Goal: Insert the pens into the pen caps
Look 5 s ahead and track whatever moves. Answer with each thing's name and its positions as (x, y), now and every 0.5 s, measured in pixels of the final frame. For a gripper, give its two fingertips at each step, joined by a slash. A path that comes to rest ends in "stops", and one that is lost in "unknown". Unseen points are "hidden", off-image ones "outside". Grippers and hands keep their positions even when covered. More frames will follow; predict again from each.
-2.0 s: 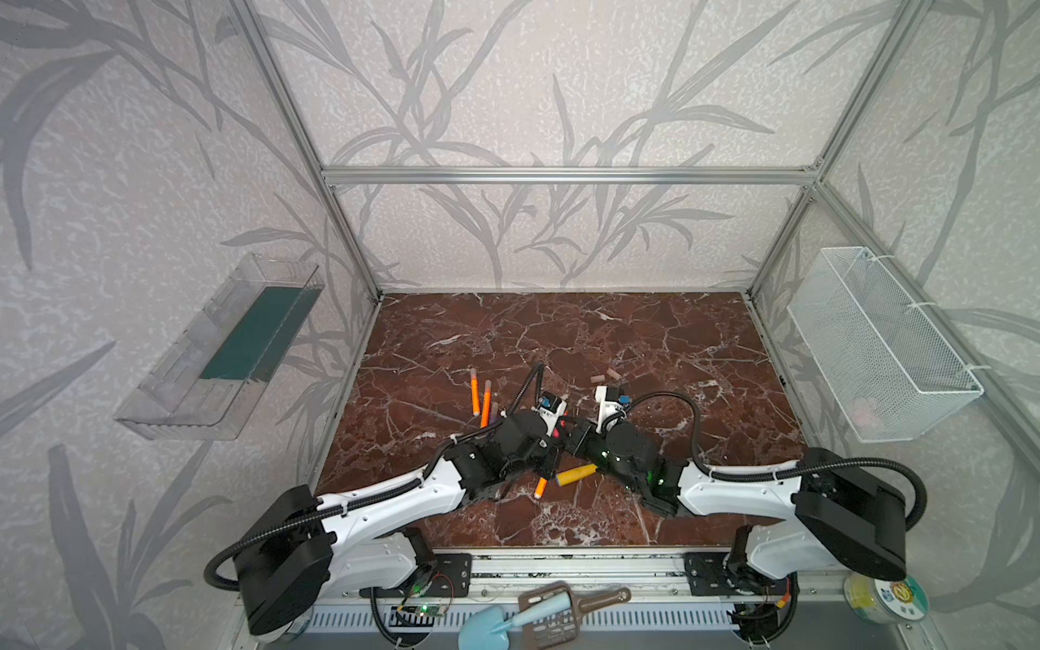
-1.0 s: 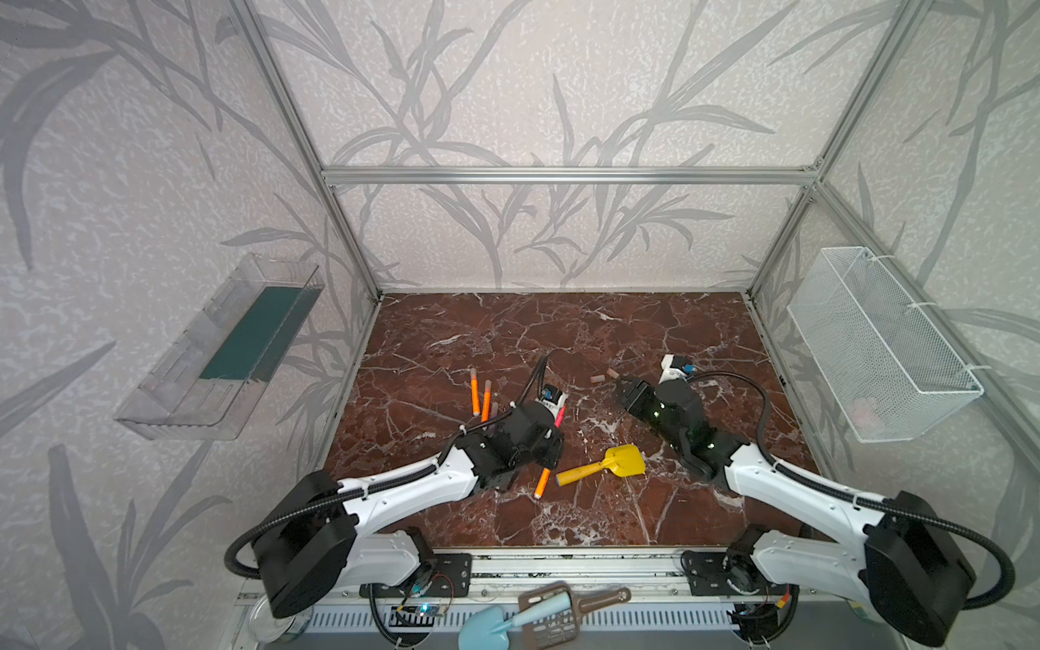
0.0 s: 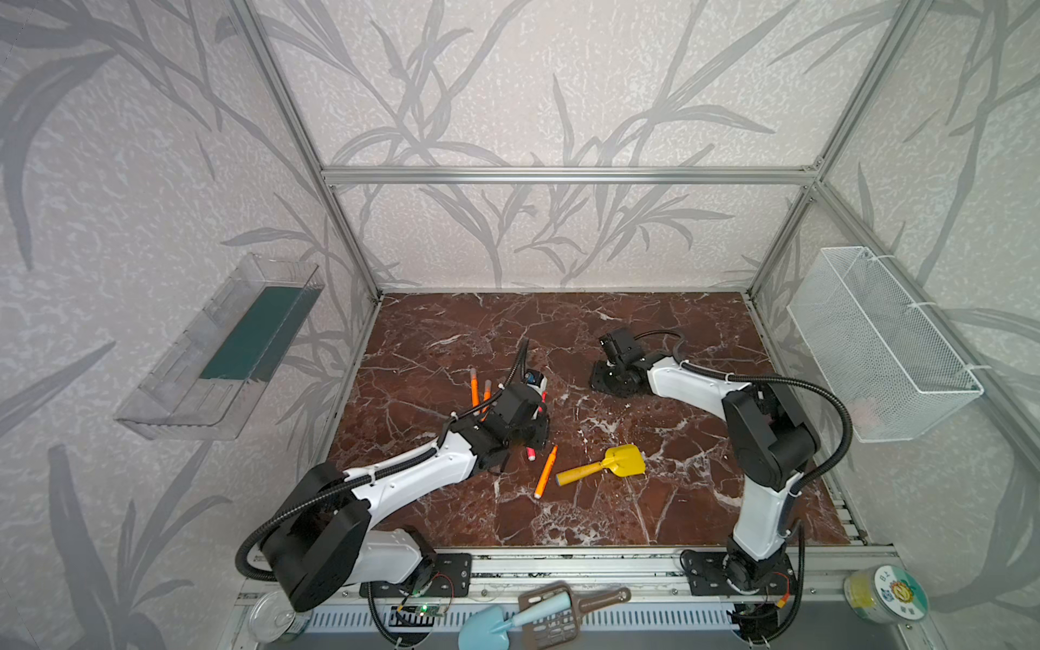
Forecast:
pink pen: (538, 411) (538, 413) (541, 410) (542, 407) (543, 405) (543, 403) (546, 402) (551, 411) (557, 421) stops
robot's left gripper: (540, 419)/(546, 420) (540, 418)/(546, 420) (541, 418)/(546, 419) (543, 414)/(549, 416) (543, 413)/(549, 415) (544, 411)/(550, 412) (548, 409)/(553, 411) (555, 418)/(560, 420) (573, 430)/(578, 431) stops
robot's right gripper: (590, 380)/(607, 385) (586, 378)/(604, 382) (582, 371)/(598, 375) (587, 373)/(599, 375) (589, 374)/(600, 375) (590, 373)/(597, 373) (594, 377)/(600, 377) (602, 373)/(608, 374) (593, 391)/(598, 393) (575, 381)/(579, 382) (567, 376)/(571, 378)

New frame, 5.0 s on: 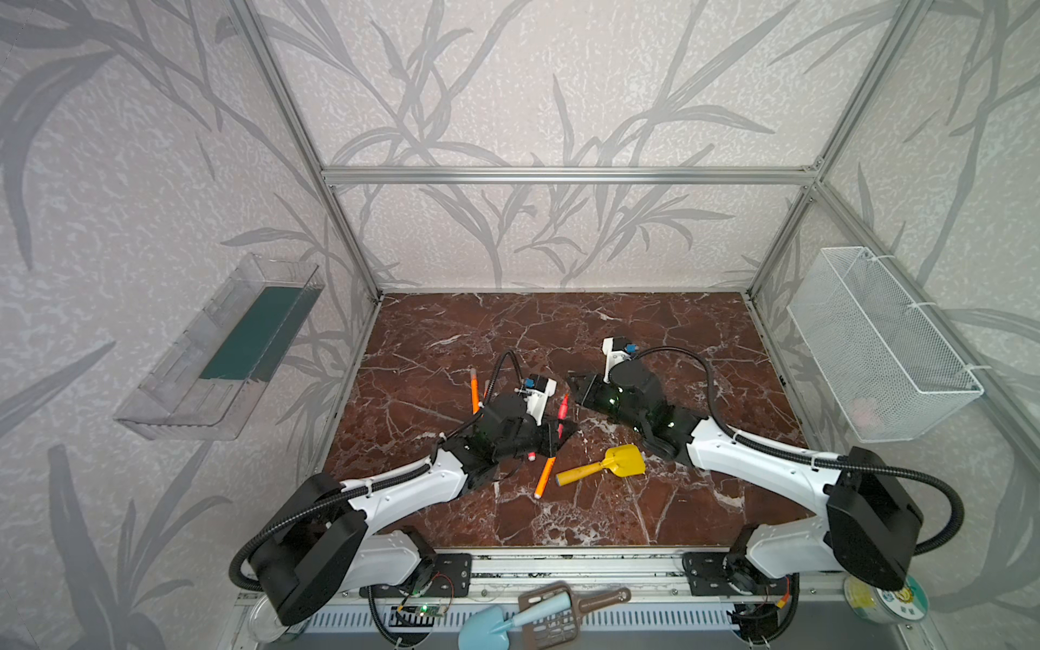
translucent pinkish pen cap: (572, 379) (567, 383) (565, 392) stops
robot's right gripper: (566, 376)/(571, 378) (561, 381)/(566, 382) (561, 388)/(566, 389) (558, 394)/(563, 395) (555, 397)/(559, 397) (560, 401)/(571, 401) (556, 379)/(573, 379) (545, 383)/(560, 384) (541, 388)/(549, 389) (547, 389)/(552, 390) (550, 384)/(554, 385)

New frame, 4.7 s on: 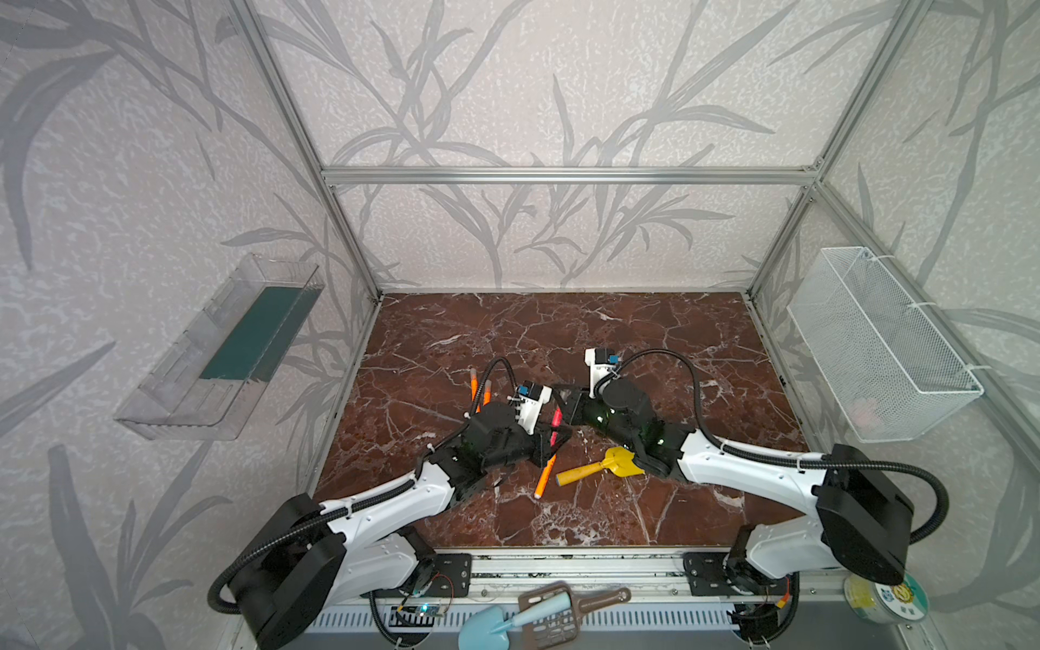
pink pen: (556, 422) (551, 419) (544, 415) (534, 409) (524, 402) (518, 398) hidden hidden (517, 429) stops
translucent pinkish pen cap: (561, 398) (558, 394) (551, 389) (539, 383) (527, 376) (520, 372) hidden hidden (517, 405) hidden (517, 405)
robot's left gripper: (566, 429)/(570, 431) (559, 418)/(564, 421) (560, 419)/(564, 421) (551, 420)/(556, 423) (557, 420)/(561, 423) (518, 407)/(523, 408) (504, 421)/(509, 421) (502, 420)/(511, 420) (502, 415)/(518, 415) (532, 428)/(547, 433) (528, 476)/(543, 484)
robot's right gripper: (550, 389)/(555, 389) (547, 382)/(551, 383) (546, 382)/(550, 381) (540, 387)/(544, 388) (549, 389)/(556, 391) (575, 399)/(594, 400) (566, 409)/(587, 410) (568, 407)/(588, 409) (571, 402)/(591, 405) (586, 404)/(607, 407) (599, 427)/(620, 431)

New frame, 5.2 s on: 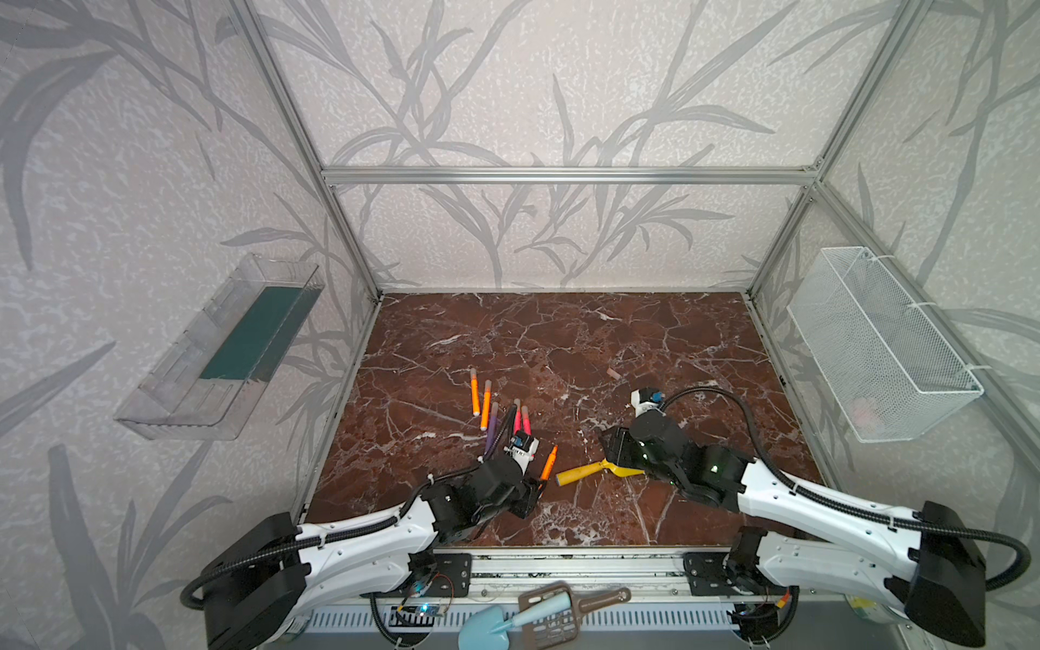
orange pen: (546, 471) (546, 471) (546, 471) (547, 471) (549, 465) (551, 454) (554, 446) stops
robot's left gripper: (528, 474)/(545, 484) (527, 470)/(546, 481) (532, 473)/(548, 483) (539, 472)/(548, 477) (543, 468)/(547, 470) (551, 448)/(555, 450) (553, 446)/(558, 449) stops
robot's right gripper: (600, 435)/(622, 439) (599, 434)/(621, 437) (598, 435)/(621, 437) (597, 435)/(621, 437) (593, 435)/(615, 438) (567, 436)/(585, 440) (555, 430)/(569, 434) (553, 429)/(562, 431) stops

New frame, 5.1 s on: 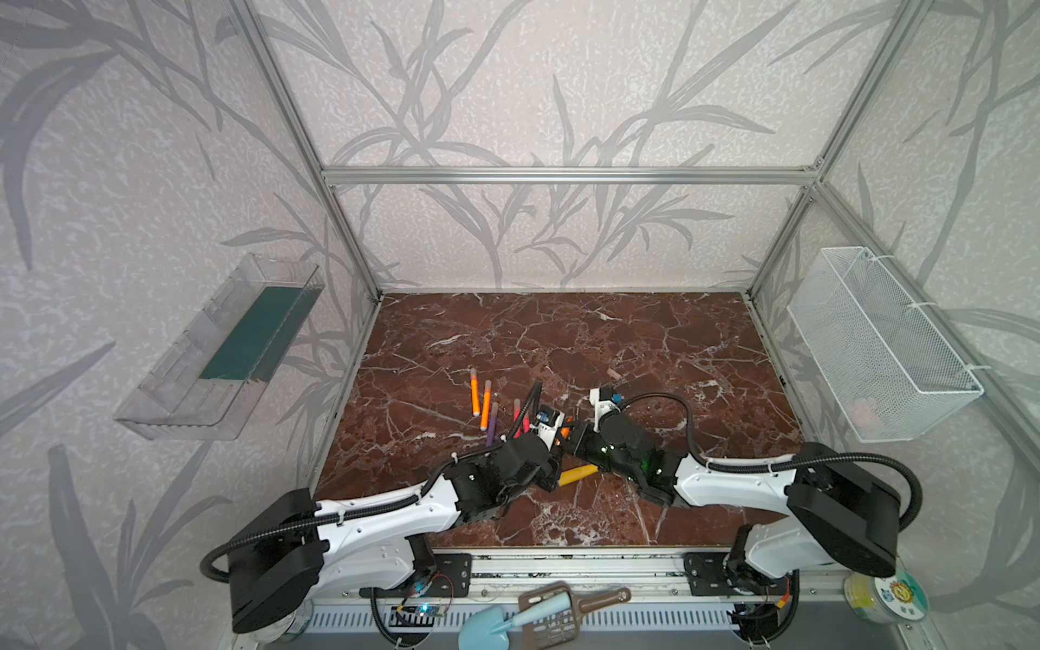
orange pen: (559, 445) (557, 444) (548, 440) (528, 430) (524, 429) stops
robot's left gripper: (558, 445)/(566, 450) (560, 445)/(565, 448) (537, 434)/(543, 436) (526, 431)/(531, 433) stops
robot's right gripper: (552, 428)/(556, 430) (552, 428)/(555, 430) (566, 413)/(583, 422) (602, 393)/(623, 406) (588, 374)/(607, 388) (597, 366)/(617, 381) (594, 354)/(613, 367) (594, 358)/(613, 367) (597, 364)/(615, 368) stops

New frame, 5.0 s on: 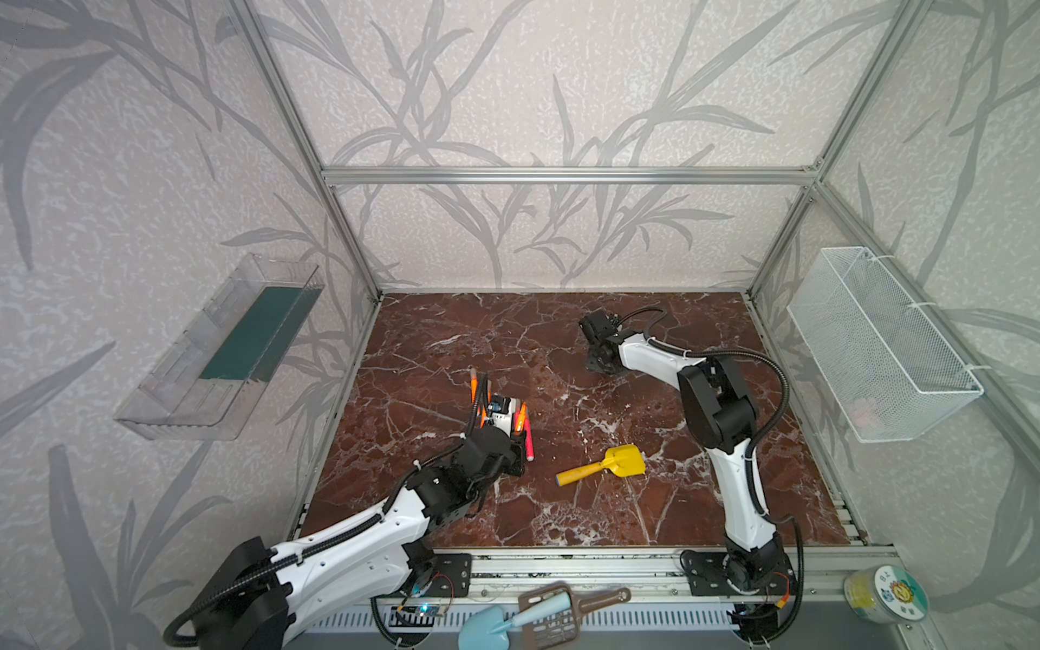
orange pen: (518, 429) (523, 431) (539, 432) (554, 431) stops
translucent pinkish pen cap: hidden hidden hidden (580, 391) (564, 394) (558, 401) (553, 411) stops
robot's left gripper: (519, 432)/(525, 433) (523, 435)/(529, 436) (540, 435)/(545, 436) (559, 438)/(564, 440) stops
robot's right gripper: (603, 362)/(609, 364) (611, 370)/(617, 371) (607, 382)/(613, 383) (574, 387)/(579, 389) (561, 392)/(565, 393) (553, 398)/(557, 400) (550, 410)/(554, 411) (547, 413)/(558, 415) (559, 397)/(577, 400) (549, 403)/(558, 404) (549, 403)/(554, 404)

